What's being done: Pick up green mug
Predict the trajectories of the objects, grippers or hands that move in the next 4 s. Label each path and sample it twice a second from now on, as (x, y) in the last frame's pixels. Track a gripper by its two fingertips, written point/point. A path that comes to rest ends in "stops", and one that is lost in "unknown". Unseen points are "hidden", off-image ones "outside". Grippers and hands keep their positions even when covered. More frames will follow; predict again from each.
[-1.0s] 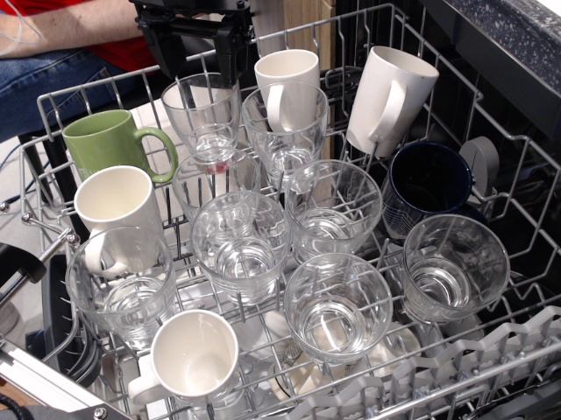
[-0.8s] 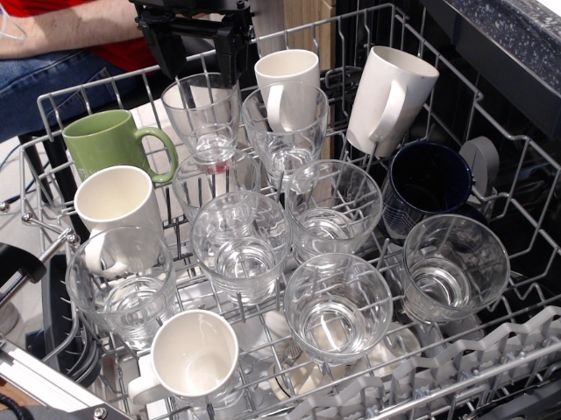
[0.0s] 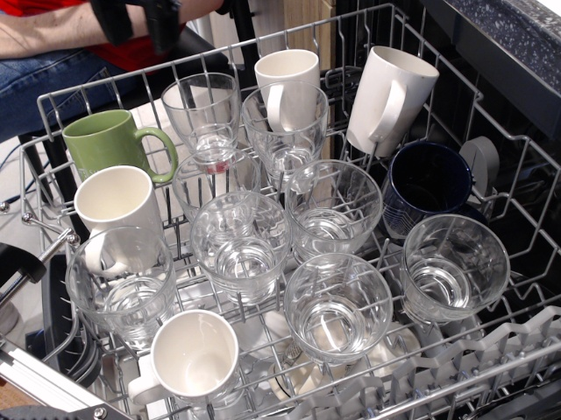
green mug: (113, 152) (113, 152) (113, 152) (113, 152) (113, 152) (110, 153) (106, 155) (100, 135) (100, 106)
black robot gripper: (118, 44)/(165, 51) (96, 49)/(134, 59) (74, 66)/(105, 80) (74, 99)/(104, 115) (83, 141)/(110, 158) (99, 147)/(118, 160) (112, 154)/(122, 162) (110, 134)/(118, 142) (112, 97)/(121, 106)

